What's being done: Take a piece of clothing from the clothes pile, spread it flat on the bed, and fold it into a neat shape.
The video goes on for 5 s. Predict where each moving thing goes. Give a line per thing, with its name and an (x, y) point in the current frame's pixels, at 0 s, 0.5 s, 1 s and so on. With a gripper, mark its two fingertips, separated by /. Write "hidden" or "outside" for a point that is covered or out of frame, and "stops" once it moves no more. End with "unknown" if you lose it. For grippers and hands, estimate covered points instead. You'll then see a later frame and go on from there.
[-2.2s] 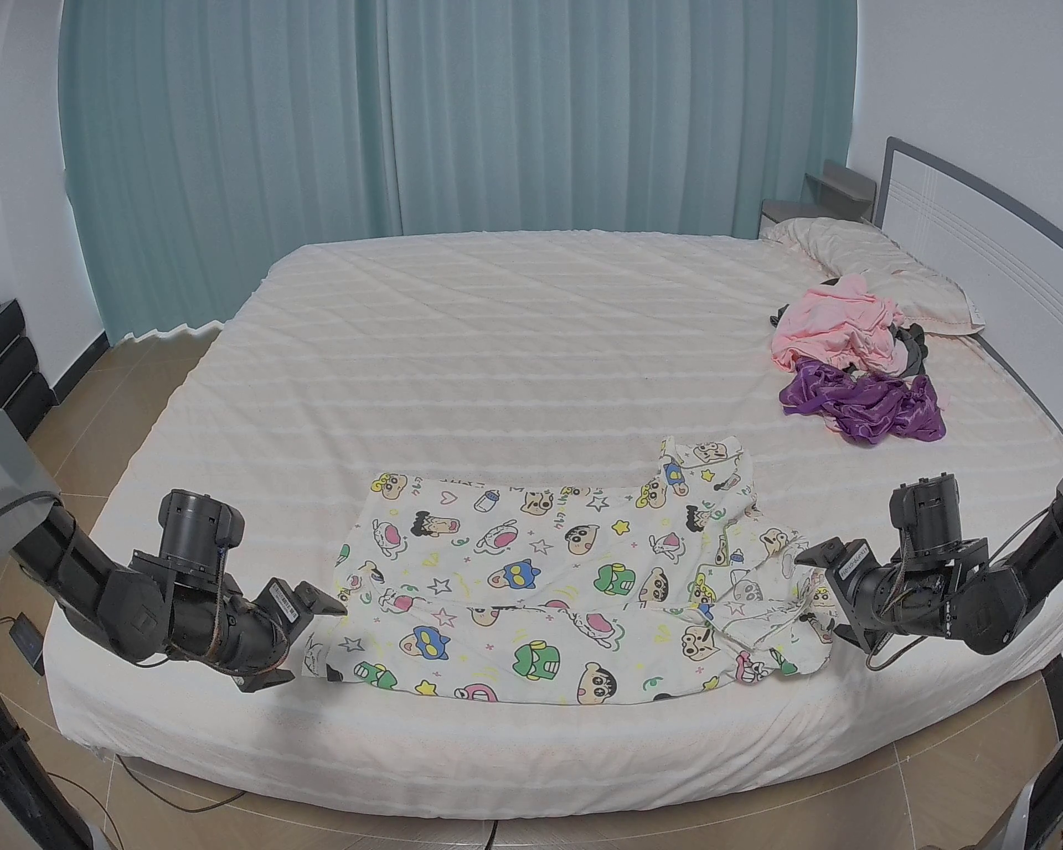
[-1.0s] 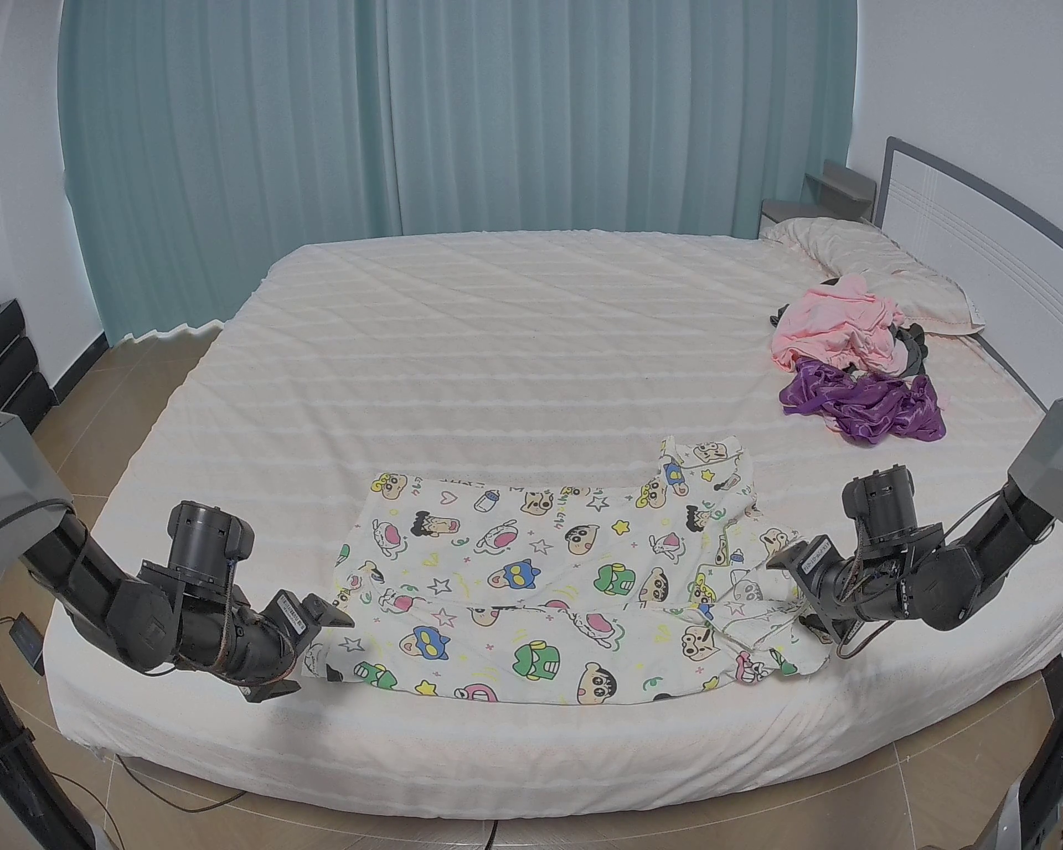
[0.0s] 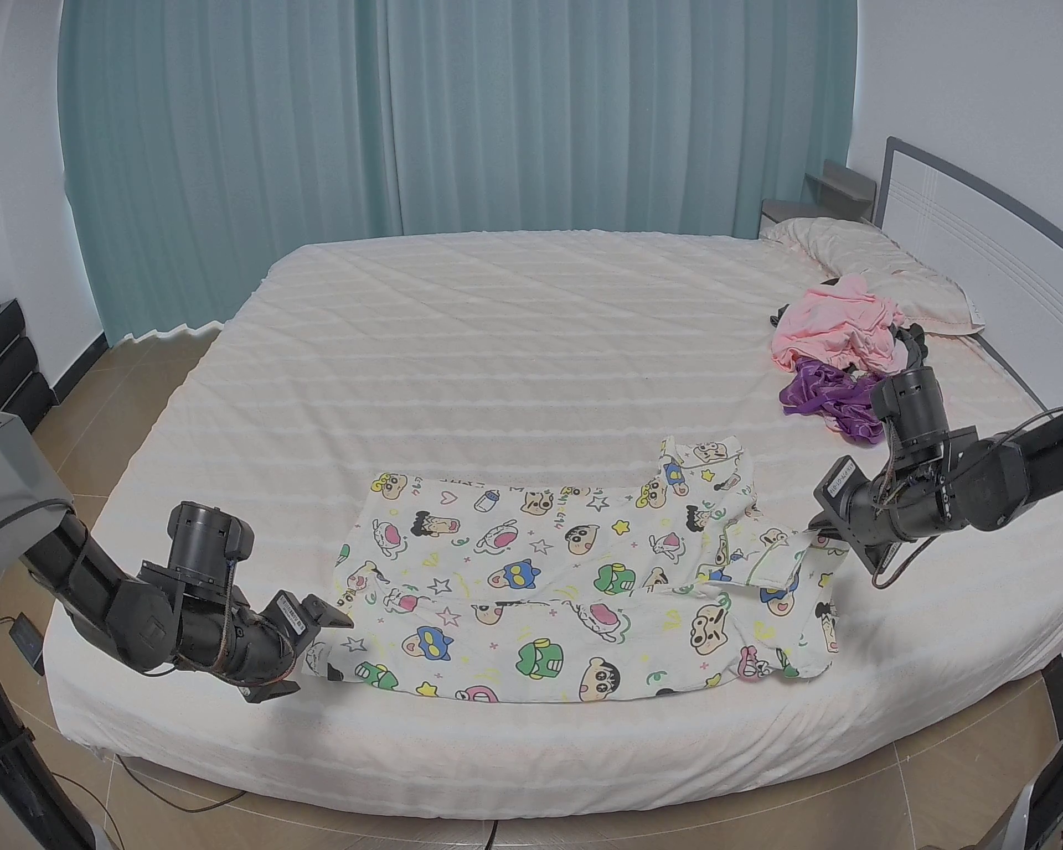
robot's left gripper: (299, 684)/(350, 626) (300, 686)/(351, 628) (322, 661)/(370, 603) (363, 646)/(418, 595) (349, 635)/(408, 596) (332, 634)/(387, 593) (335, 619)/(391, 572) (303, 617)/(359, 564) (301, 626)/(352, 569) (301, 629)/(350, 572) (292, 628)/(337, 570)
robot's right gripper: (813, 525)/(816, 529) (828, 519)/(831, 522) (828, 516)/(831, 519) (825, 517)/(829, 521) (825, 508)/(828, 512) (819, 510)/(823, 513) (813, 538)/(817, 541) (812, 594)/(816, 597) (797, 667)/(810, 672) (736, 632)/(812, 664) (640, 628)/(719, 659)

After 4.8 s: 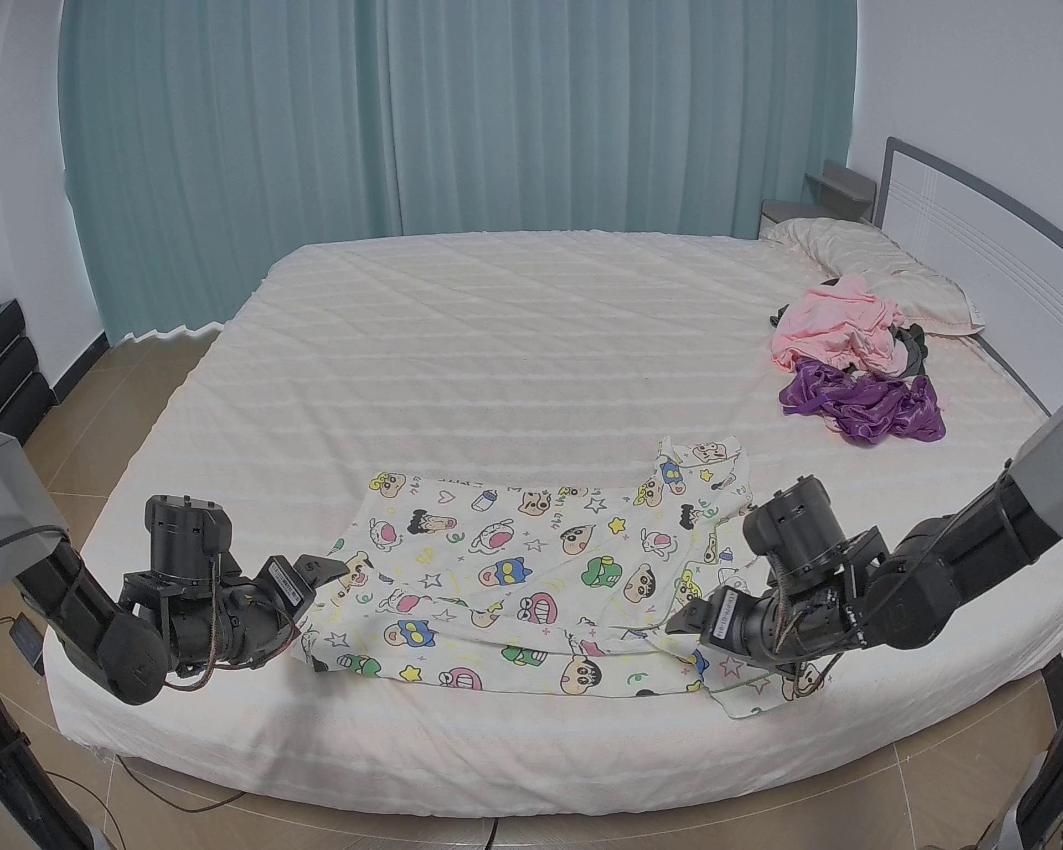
robot's left gripper: (298, 629)/(345, 571) (291, 629)/(336, 570) (292, 631)/(336, 573) (292, 633)/(337, 575) (293, 632)/(338, 574) (292, 601)/(349, 560) (310, 591)/(378, 578) (322, 612)/(391, 615) (331, 614)/(398, 619) (327, 614)/(394, 619) (338, 615)/(341, 615)
robot's right gripper: (675, 627)/(752, 659) (616, 627)/(695, 658) (611, 593)/(686, 628) (607, 557)/(679, 596) (593, 584)/(667, 619) (625, 565)/(700, 601) (731, 622)/(804, 646) (774, 631)/(842, 653) (773, 630)/(840, 652) (766, 627)/(834, 649) (764, 632)/(832, 653)

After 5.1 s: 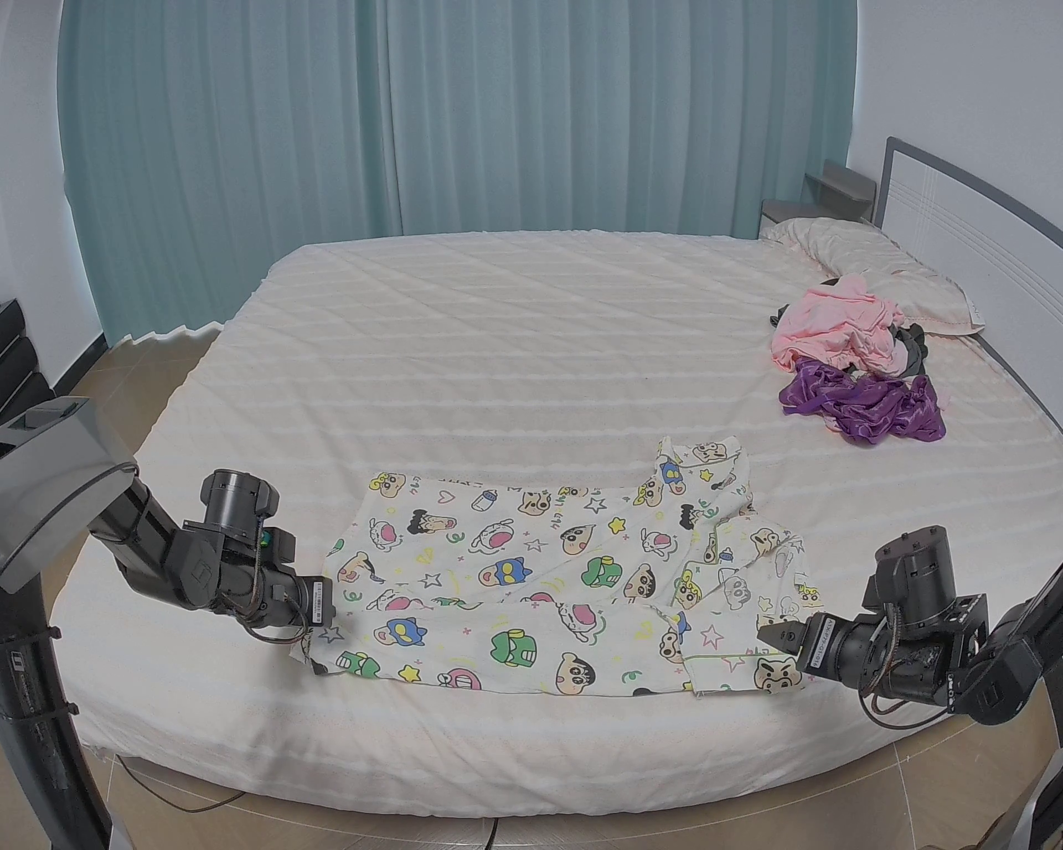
robot's left gripper: (331, 612)/(334, 612) (318, 618)/(321, 618) (308, 612)/(311, 612) (274, 609)/(341, 602) (274, 619)/(339, 597) (302, 611)/(364, 595) (318, 620)/(379, 607) (347, 622)/(350, 621) (330, 605)/(332, 604) (320, 595)/(322, 594) (298, 612)/(346, 591)
robot's right gripper: (763, 632)/(832, 653) (761, 639)/(829, 659) (761, 641)/(830, 661) (767, 617)/(831, 645) (784, 622)/(842, 639) (765, 607)/(818, 620) (747, 623)/(800, 633) (773, 620)/(775, 621) (778, 584)/(780, 585) (773, 585)/(775, 586) (747, 571)/(797, 590)

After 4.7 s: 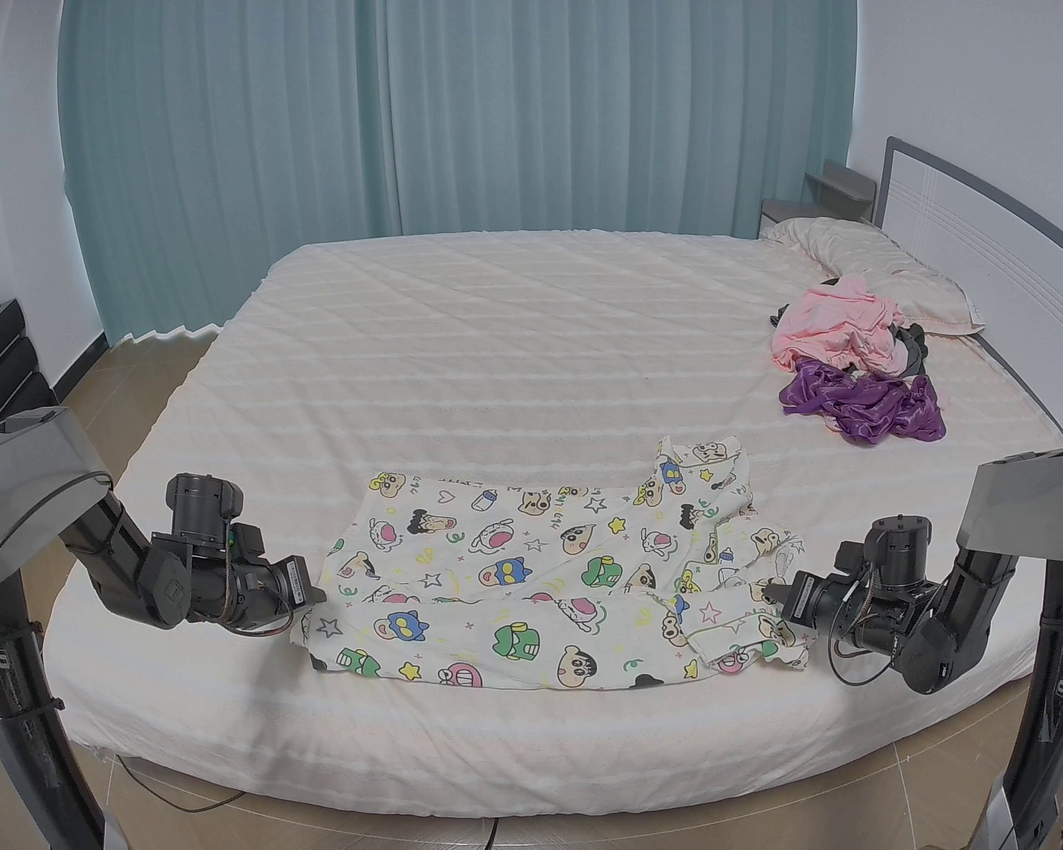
white cartoon-print pajama shirt: (566, 578) (566, 579) (569, 603) (572, 629) (574, 654) (598, 657) (607, 664) (608, 664) (608, 664) (607, 663) (597, 658)
robot's left gripper: (320, 597)/(322, 596) (285, 607)/(340, 578) (252, 602)/(297, 561) (250, 608)/(293, 565) (257, 614)/(296, 571) (257, 618)/(295, 576) (270, 598)/(314, 559) (346, 561)/(401, 531) (375, 561)/(432, 539) (411, 553)/(414, 552) (372, 526)/(375, 525)
robot's right gripper: (768, 588)/(774, 590) (760, 563)/(809, 586) (800, 567)/(840, 609) (810, 563)/(850, 606) (810, 564)/(850, 607) (809, 565)/(849, 608) (809, 563)/(850, 606) (808, 568)/(849, 611) (807, 574)/(847, 616) (788, 554)/(831, 594) (764, 523)/(810, 562)

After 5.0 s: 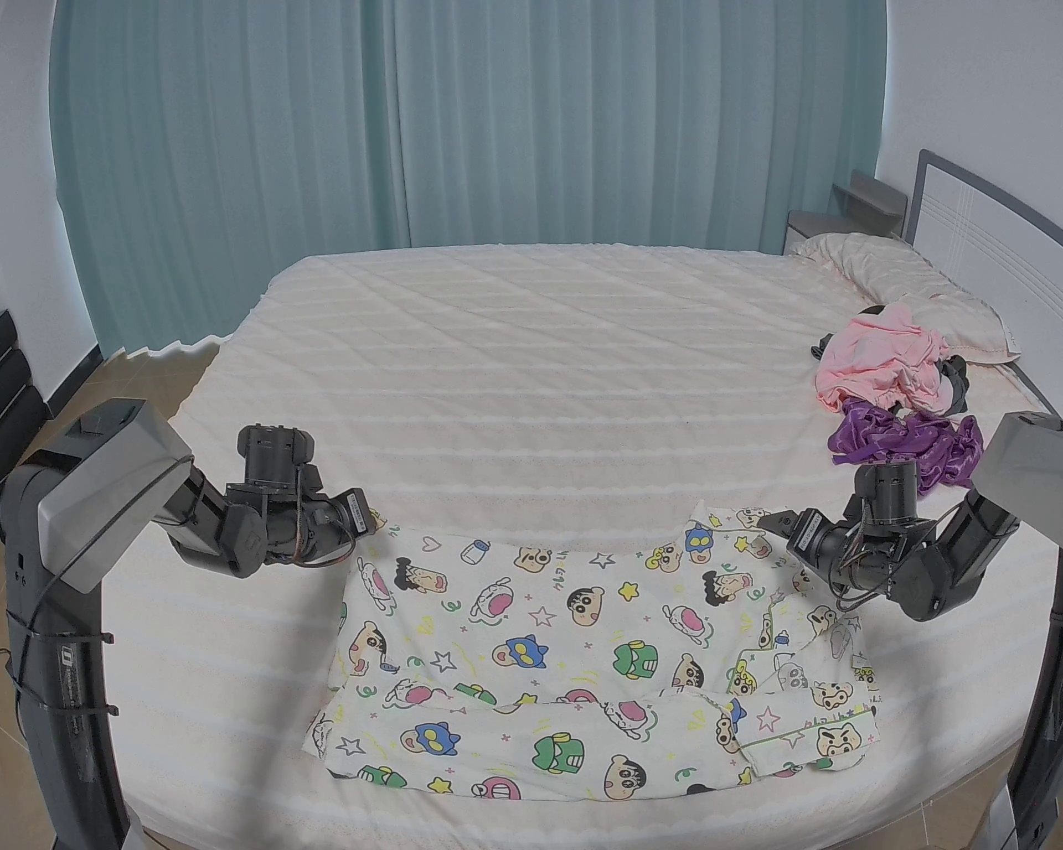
robot's left gripper: (369, 524)/(371, 523) (359, 516)/(361, 515) (359, 525)/(362, 524) (357, 524)/(359, 523) (356, 521)/(359, 520) (354, 509)/(357, 508) (345, 498)/(347, 496) (334, 492)/(336, 490) (327, 500)/(330, 499) (317, 519)/(320, 518) (310, 556)/(313, 555)
robot's right gripper: (762, 524)/(808, 562) (737, 519)/(782, 553) (724, 524)/(777, 540) (722, 524)/(777, 537) (733, 536)/(739, 537) (740, 508)/(742, 508) (756, 496)/(758, 497) (768, 496)/(770, 497) (773, 496)/(776, 497) (786, 528)/(788, 529) (802, 576)/(803, 577)

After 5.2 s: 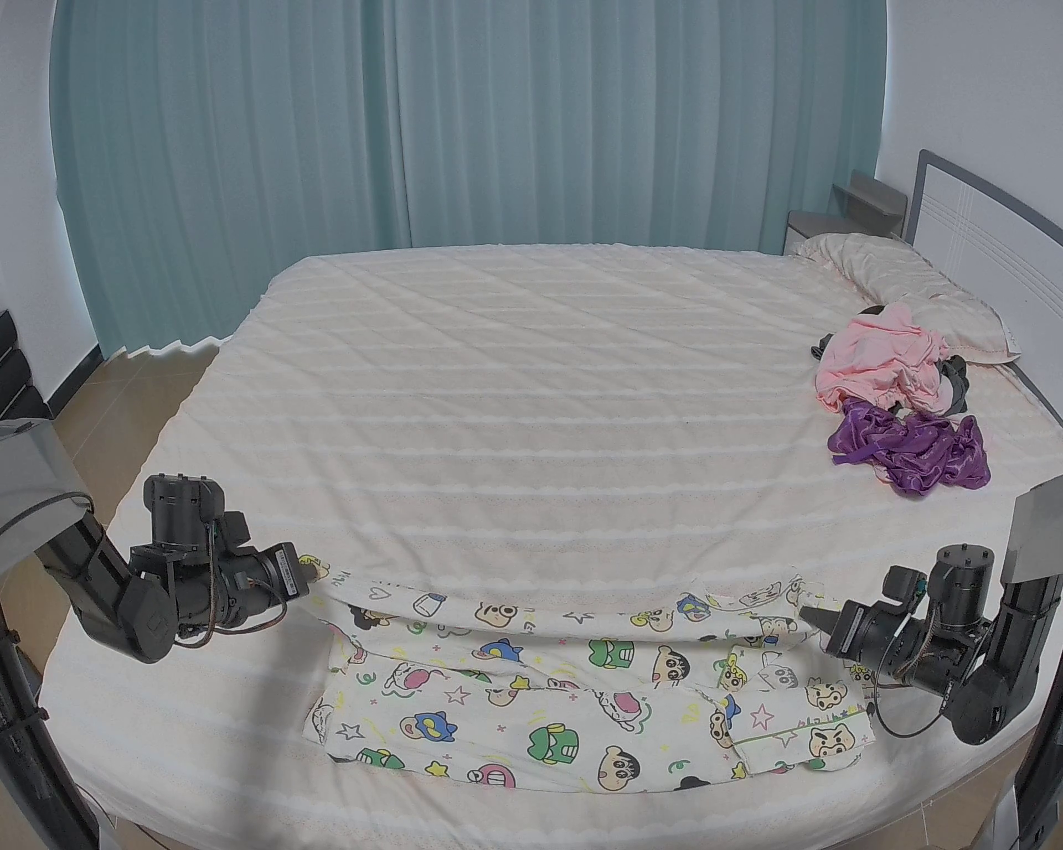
robot's left gripper: (310, 570)/(313, 570) (317, 627)/(331, 622) (294, 646)/(348, 615) (296, 644)/(344, 603) (298, 649)/(346, 608) (298, 646)/(346, 606) (297, 648)/(346, 608) (297, 648)/(345, 608) (297, 650)/(345, 610) stops
robot's right gripper: (804, 608)/(806, 609) (799, 664)/(810, 666) (794, 633)/(834, 661) (792, 609)/(827, 646) (788, 619)/(804, 636) (815, 631)/(816, 633) (830, 655)/(832, 656) (824, 610)/(868, 644) (794, 563)/(842, 595) (742, 562)/(798, 592) (764, 615)/(814, 652)

